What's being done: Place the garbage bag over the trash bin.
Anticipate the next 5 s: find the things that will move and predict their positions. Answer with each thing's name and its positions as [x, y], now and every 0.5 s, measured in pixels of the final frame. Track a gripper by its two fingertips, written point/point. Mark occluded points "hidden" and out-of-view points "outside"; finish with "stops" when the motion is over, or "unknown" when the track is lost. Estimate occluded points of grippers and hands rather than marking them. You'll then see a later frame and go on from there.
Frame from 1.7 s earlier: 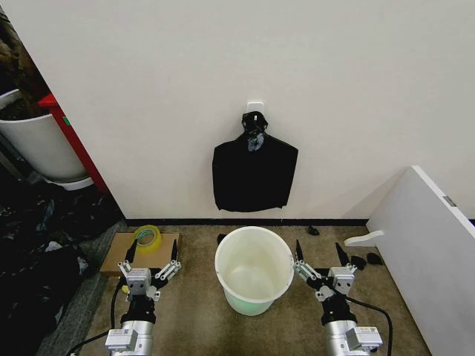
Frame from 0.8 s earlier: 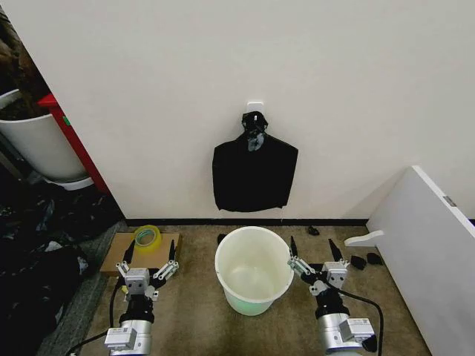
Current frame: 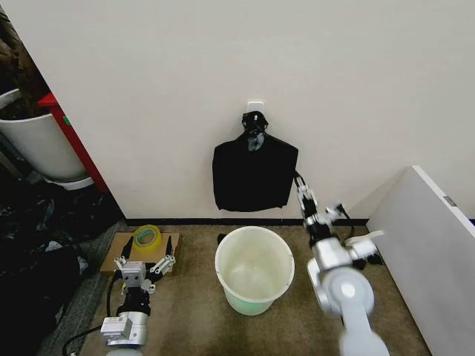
black garbage bag: [255, 171] [254, 170] [254, 170] [252, 168] [252, 168] [252, 174] [252, 181] [252, 188] [253, 187] [254, 183] [253, 181]
robot's left gripper: [133, 239]/[169, 239] [127, 242]/[163, 240] [127, 242]/[163, 239] [124, 243]/[160, 239] [126, 243]/[162, 239] [135, 243]/[169, 240] [140, 241]/[173, 239] [141, 241]/[174, 238] [143, 238]/[177, 236] [182, 204]/[214, 213] [231, 191]/[258, 206]
robot's right gripper: [297, 187]/[295, 171] [271, 161]/[268, 144] [263, 148]/[261, 135] [257, 141]/[256, 138] [258, 142]/[258, 141] [248, 184]/[248, 184] [256, 227]/[255, 227] [252, 266]/[252, 266] [249, 275]/[249, 275] [261, 238]/[261, 238] [259, 233]/[259, 233]

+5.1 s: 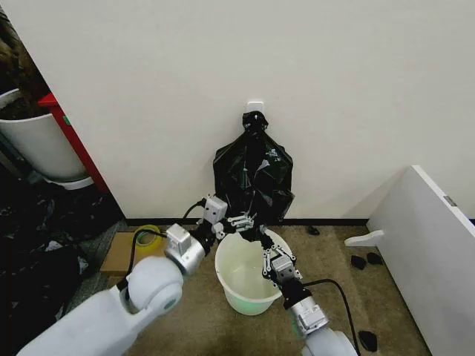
black garbage bag: [253, 180] [253, 180] [254, 180] [255, 180] [253, 179] [251, 180] [249, 181] [249, 181] [248, 182] [248, 189] [252, 214]
robot's left gripper: [231, 189]/[257, 204] [239, 192]/[258, 203] [244, 193]/[255, 198] [241, 191]/[241, 191] [233, 182]/[233, 182] [235, 184]/[235, 184] [232, 186]/[232, 186] [230, 188]/[230, 188] [228, 188]/[229, 188] [224, 192]/[224, 192] [228, 202]/[228, 202]
robot's right gripper: [260, 232]/[260, 232] [261, 231]/[261, 231] [261, 231]/[261, 231] [262, 230]/[262, 230] [280, 230]/[266, 233] [295, 208]/[264, 219] [269, 191]/[245, 202] [256, 190]/[249, 194] [259, 193]/[259, 194] [266, 202]/[266, 202] [284, 209]/[284, 209]

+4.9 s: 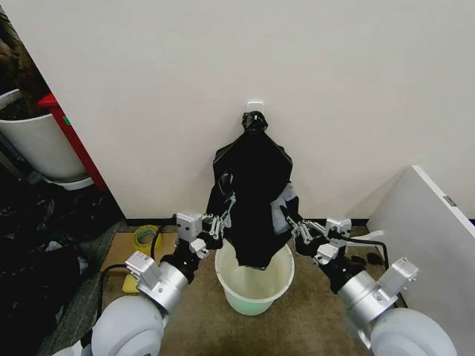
black garbage bag: [252, 215] [257, 206] [261, 199] [265, 210] [265, 223] [261, 239] [257, 255] [258, 262] [260, 269] [258, 280] [256, 284]
robot's left gripper: [227, 202]/[227, 202] [237, 192]/[237, 192] [240, 177]/[240, 177] [240, 183]/[240, 183] [238, 187]/[238, 187] [229, 211]/[229, 211] [231, 234]/[231, 234] [220, 248]/[220, 248] [209, 269]/[209, 269] [202, 291]/[202, 291] [199, 279]/[199, 279]
robot's right gripper: [283, 208]/[283, 208] [300, 201]/[300, 201] [302, 187]/[302, 187] [320, 175]/[320, 175] [285, 196]/[285, 195] [276, 217]/[276, 217] [298, 250]/[298, 250] [305, 264]/[305, 264] [318, 276]/[318, 276] [321, 295]/[321, 295] [315, 293]/[315, 293]

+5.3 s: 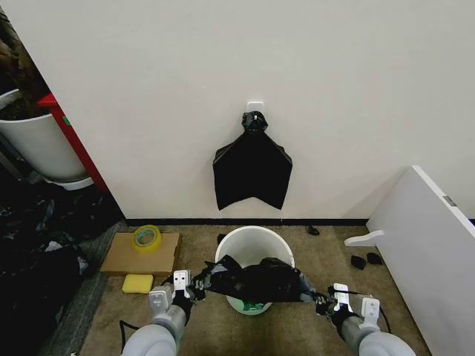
black garbage bag: [256, 282] [254, 278] [251, 274] [248, 276] [249, 277] [251, 276] stops
robot's left gripper: [201, 276]/[203, 275] [187, 290]/[205, 289] [164, 277]/[191, 270] [164, 283]/[191, 277] [161, 281]/[189, 276] [161, 275]/[188, 273] [175, 274]/[201, 276] [178, 274]/[205, 276] [176, 276]/[202, 277] [174, 275]/[201, 275] [169, 266]/[195, 265]
robot's right gripper: [315, 293]/[313, 293] [328, 298]/[310, 296] [338, 291]/[310, 288] [349, 290]/[320, 288] [326, 282]/[299, 287] [317, 269]/[290, 276] [268, 279]/[244, 308] [230, 282]/[209, 310] [212, 289]/[202, 302] [207, 294]/[207, 294] [209, 298]/[209, 298]

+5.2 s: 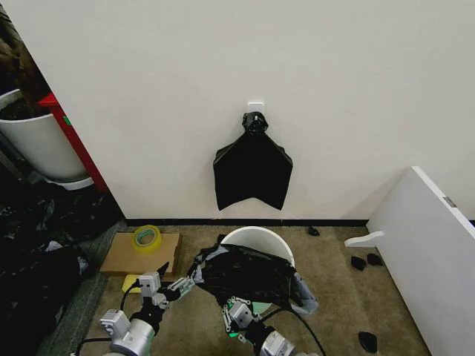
robot's left gripper: [169, 265]/[195, 263] [172, 267]/[197, 266] [172, 269]/[198, 267] [173, 268]/[199, 266] [174, 262]/[200, 260] [185, 272]/[204, 254] [165, 247]/[191, 239] [143, 233]/[173, 229] [134, 250]/[166, 244] [140, 256]/[174, 257] [145, 268]/[179, 269]
robot's right gripper: [209, 299]/[209, 299] [219, 288]/[208, 302] [212, 292]/[208, 297] [213, 294]/[213, 294] [216, 293]/[216, 293] [221, 294]/[221, 294] [227, 289]/[220, 298] [267, 262]/[245, 281] [288, 233]/[269, 247] [278, 220]/[264, 235] [271, 230]/[264, 239]

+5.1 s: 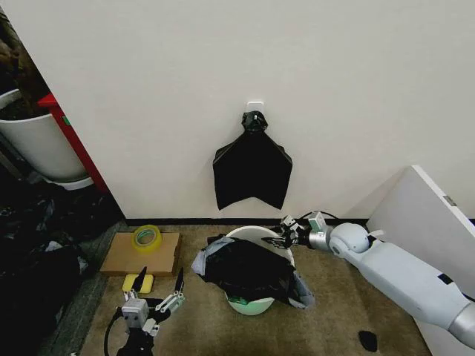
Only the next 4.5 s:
black garbage bag: [252, 271] [251, 269] [255, 268] [249, 260] [244, 261] stops
robot's left gripper: [146, 270]/[180, 270] [149, 270]/[183, 270] [150, 266]/[183, 266] [153, 260]/[185, 260] [154, 260]/[186, 260] [156, 260]/[188, 259] [158, 261]/[190, 260] [160, 262]/[192, 262] [163, 262]/[194, 261] [167, 263]/[198, 263]
robot's right gripper: [269, 231]/[263, 239] [265, 235]/[264, 235] [274, 232]/[274, 232] [284, 235]/[284, 235] [284, 251]/[283, 251] [283, 253]/[283, 253] [293, 250]/[285, 248] [289, 242]/[267, 243] [277, 252]/[266, 253] [267, 254]/[267, 254]

